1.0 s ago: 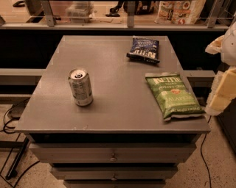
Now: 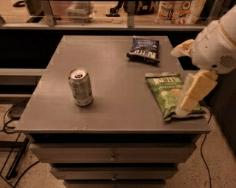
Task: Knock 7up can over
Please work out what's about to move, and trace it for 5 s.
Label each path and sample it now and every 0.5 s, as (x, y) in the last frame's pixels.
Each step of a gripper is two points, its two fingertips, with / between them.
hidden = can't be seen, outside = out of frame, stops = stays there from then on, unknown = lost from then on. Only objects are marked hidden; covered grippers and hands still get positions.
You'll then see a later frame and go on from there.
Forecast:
silver 7up can: (81, 87) (81, 87) (81, 87) (81, 87) (81, 87) (81, 87) (81, 87) (80, 87) (80, 89) (92, 81) (104, 77)
robot gripper: (180, 113)/(172, 53) (162, 115)/(154, 55) (145, 117)/(136, 57) (120, 114)/(113, 57) (102, 110)/(97, 56) (91, 106)/(87, 56) (83, 106)/(80, 63) (77, 104)/(75, 70) (73, 97)/(73, 75) (86, 89)/(85, 68) (98, 86)/(95, 65)

